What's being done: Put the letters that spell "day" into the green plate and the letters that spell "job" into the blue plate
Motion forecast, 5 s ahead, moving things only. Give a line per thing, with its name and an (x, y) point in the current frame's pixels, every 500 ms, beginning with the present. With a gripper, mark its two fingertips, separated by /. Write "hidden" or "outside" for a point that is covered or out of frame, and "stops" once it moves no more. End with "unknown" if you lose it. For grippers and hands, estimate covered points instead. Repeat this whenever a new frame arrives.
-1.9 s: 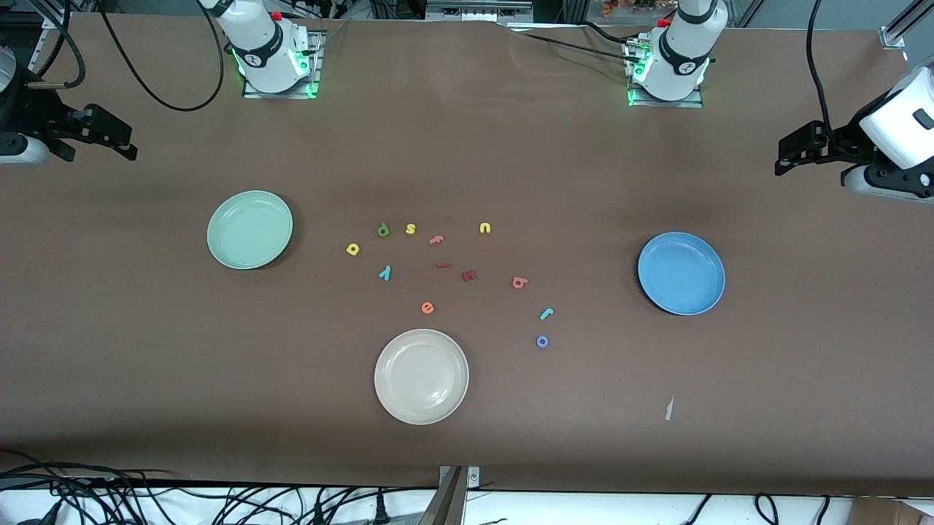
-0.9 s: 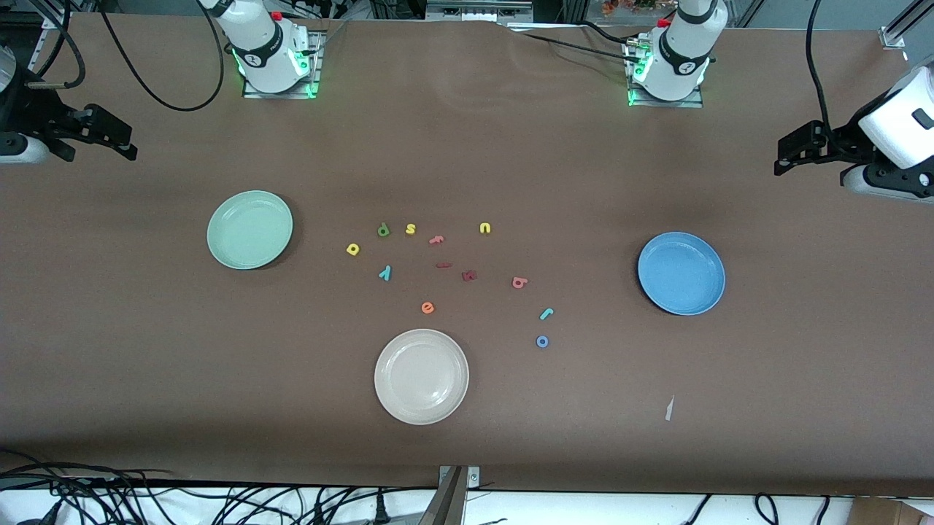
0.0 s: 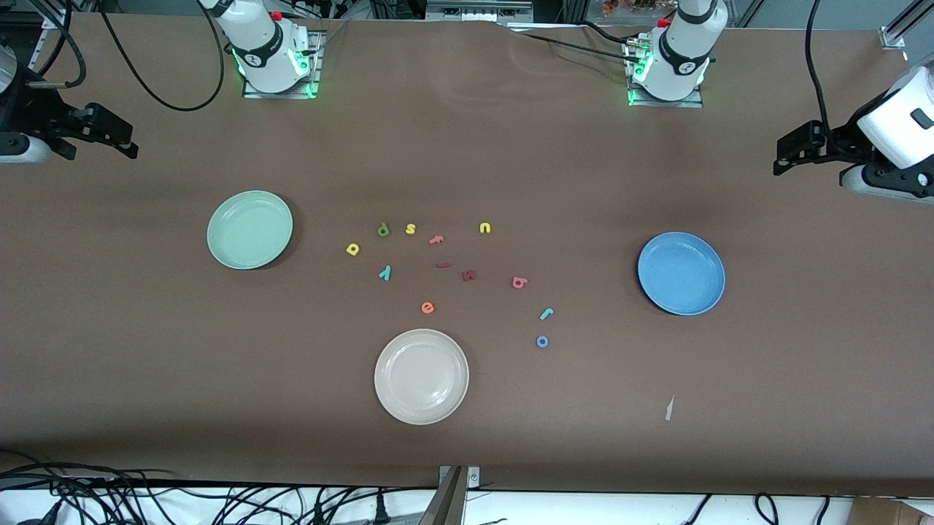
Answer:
robot's right gripper: (77, 155)/(133, 154) (76, 154)/(133, 153) (75, 154)/(131, 153) (75, 154)/(131, 153) (74, 154)/(131, 153) (74, 154)/(131, 153) (74, 154)/(131, 153) (75, 153)/(131, 152) (70, 145)/(126, 145) (73, 145)/(128, 144) (134, 183)/(187, 179)

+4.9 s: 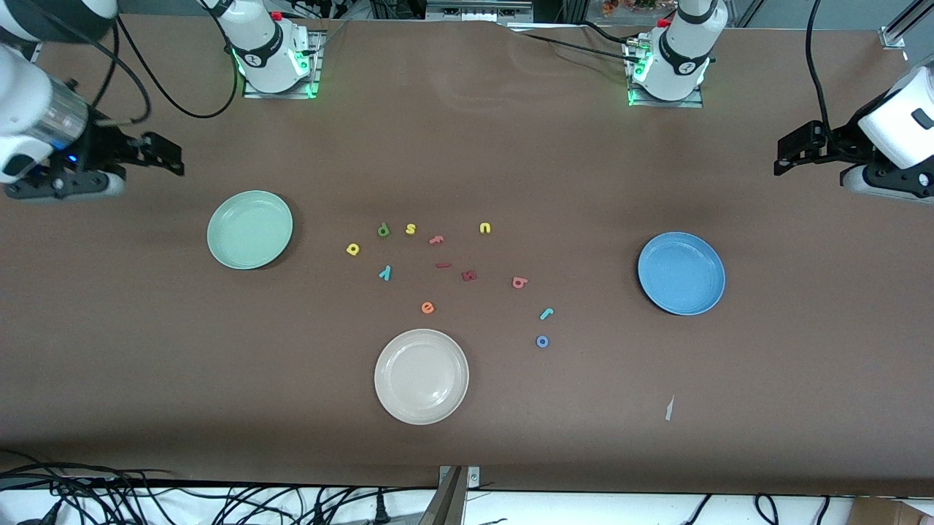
yellow letter a: (353, 249) (353, 249) hidden hidden hidden hidden hidden hidden (252, 239) stops
robot's left gripper: (777, 169)/(838, 179) (777, 169)/(838, 179) (777, 169)/(838, 179) (778, 169)/(838, 179) (772, 168)/(832, 179) (765, 167)/(826, 179) (726, 166)/(784, 181) (670, 182)/(718, 201) (589, 221)/(631, 243) (532, 247)/(570, 269) (514, 268)/(550, 286)
robot's right gripper: (125, 174)/(178, 170) (205, 223)/(254, 221) (303, 247)/(344, 256) (331, 245)/(363, 260) (339, 241)/(362, 257) (347, 249)/(356, 255) (279, 246)/(290, 251) (237, 228)/(255, 234) (271, 225)/(306, 241) (356, 226)/(381, 251) (383, 217)/(398, 244)

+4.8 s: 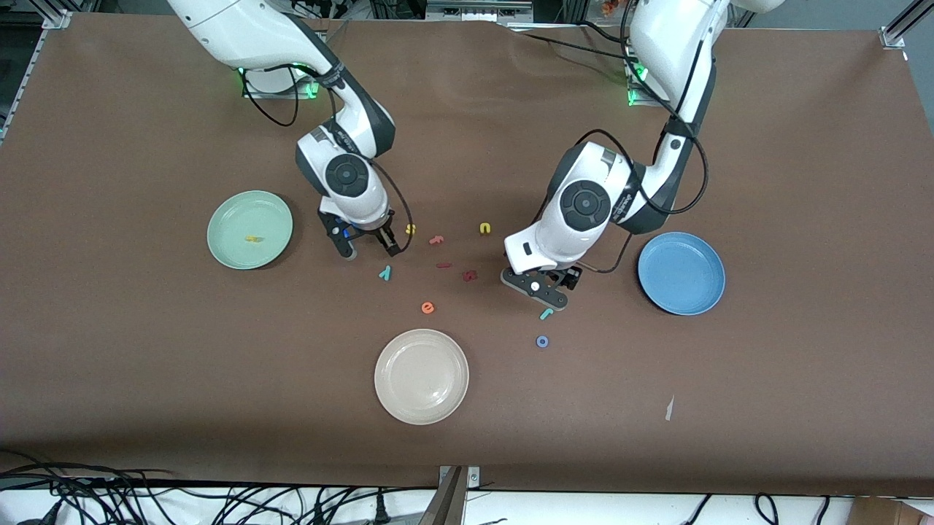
green letter d: hidden (384, 229) hidden hidden hidden hidden hidden hidden hidden (273, 223) (273, 223)
robot's left gripper: (516, 263)/(553, 282) (506, 272)/(541, 289) (502, 273)/(537, 287) (500, 274)/(534, 288) (506, 280)/(526, 288) (514, 286)/(526, 291) (537, 298)/(550, 303) (604, 308)/(618, 314) (654, 279)/(667, 287) (655, 269)/(676, 284) (629, 272)/(655, 291)
robot's right gripper: (374, 220)/(390, 249) (384, 217)/(397, 242) (382, 223)/(392, 244) (383, 230)/(388, 242) (321, 231)/(330, 242) (257, 214)/(268, 223) (251, 206)/(276, 225) (255, 224)/(289, 243) (309, 245)/(346, 258) (352, 258)/(384, 266) (359, 265)/(388, 271)

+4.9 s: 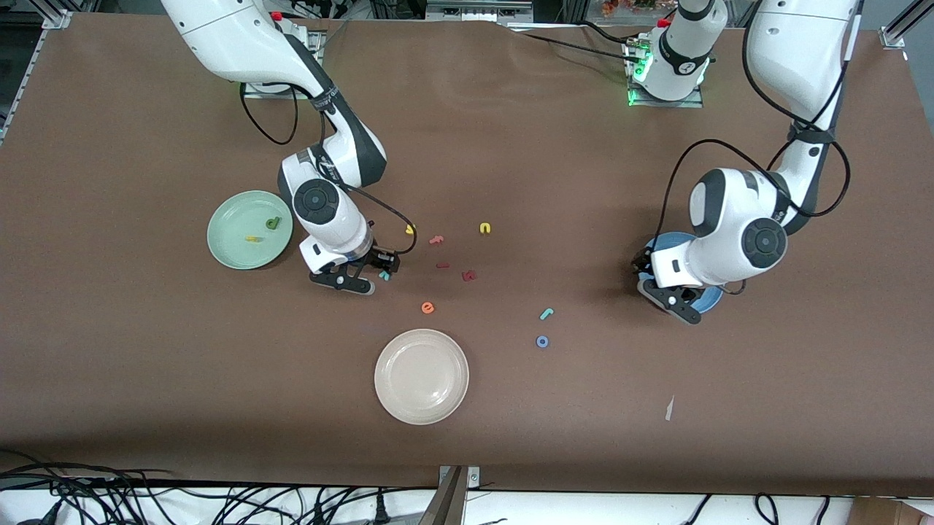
teal letter y: (385, 273) (385, 273) (385, 273) hidden hidden hidden hidden (250, 232) stops
teal letter j: (546, 314) (546, 314) (546, 314) hidden hidden hidden hidden hidden hidden (651, 277) hidden
robot's left gripper: (636, 270)/(663, 289) (561, 267)/(589, 285) (544, 288)/(572, 304) (531, 305)/(559, 322) (527, 304)/(547, 317) (538, 313)/(543, 316) (559, 316)/(564, 318) (635, 286)/(640, 288) (674, 257)/(679, 260) (660, 250)/(686, 262) (614, 277)/(643, 294)
robot's right gripper: (359, 264)/(388, 270) (364, 268)/(389, 274) (372, 270)/(392, 274) (378, 273)/(387, 275) (353, 279)/(362, 281) (257, 247)/(268, 247) (229, 217)/(239, 217) (222, 224)/(249, 222) (207, 229)/(248, 226) (153, 210)/(203, 204) (116, 162)/(172, 153)

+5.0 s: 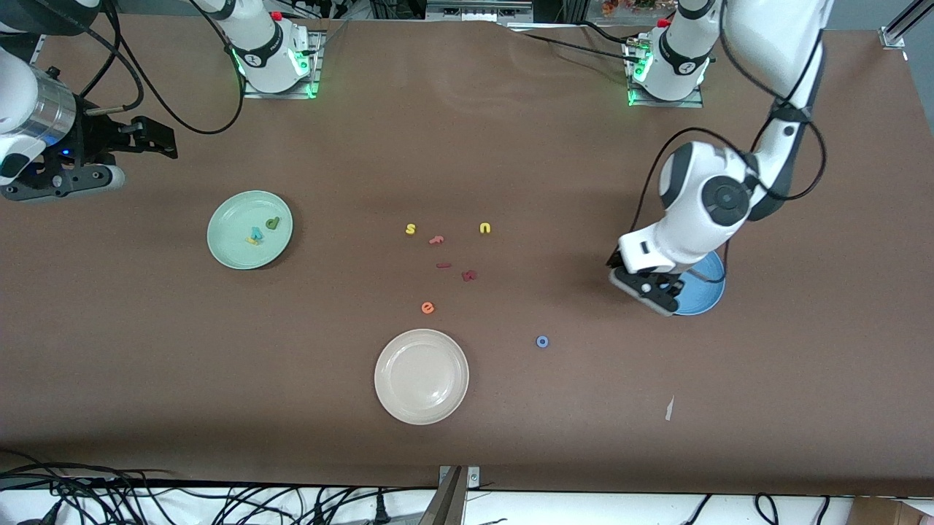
robot's left gripper: (614, 277)/(643, 294) (551, 303)/(585, 326) (530, 323)/(564, 346) (522, 328)/(555, 350) (521, 325)/(553, 348) (526, 329)/(559, 352) (528, 331)/(556, 350) (529, 332)/(551, 347) (535, 338)/(545, 345) (536, 340)/(546, 347) (563, 326)/(573, 332)
robot's right gripper: (116, 162)/(172, 153) (85, 211)/(145, 204) (54, 205)/(114, 201) (68, 181)/(127, 178) (71, 181)/(130, 178) stops

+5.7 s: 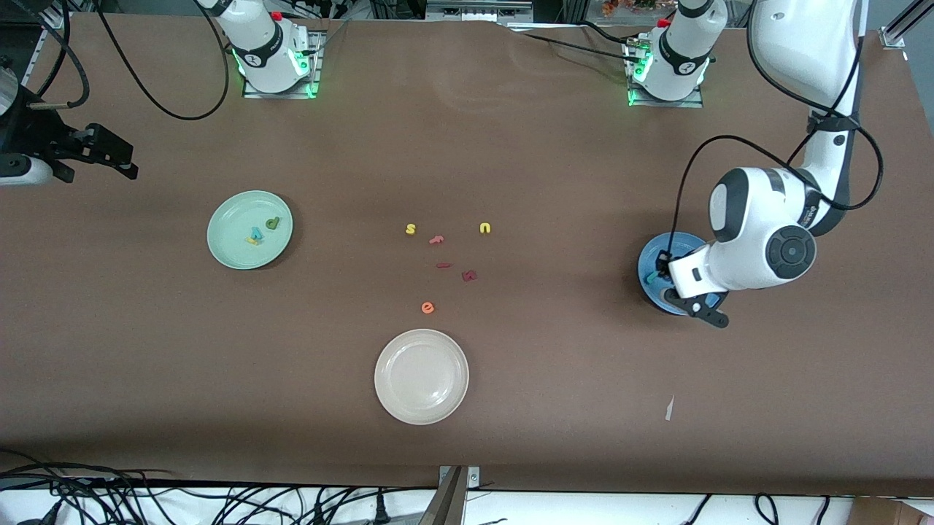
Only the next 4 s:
robot's left gripper: (664, 271)/(674, 276) (699, 255)/(710, 259) (691, 252)/(713, 263) (688, 243)/(725, 259) (712, 231)/(753, 249) (754, 179)/(806, 203) (772, 141)/(835, 166) (771, 158)/(835, 178) (768, 161)/(833, 177)

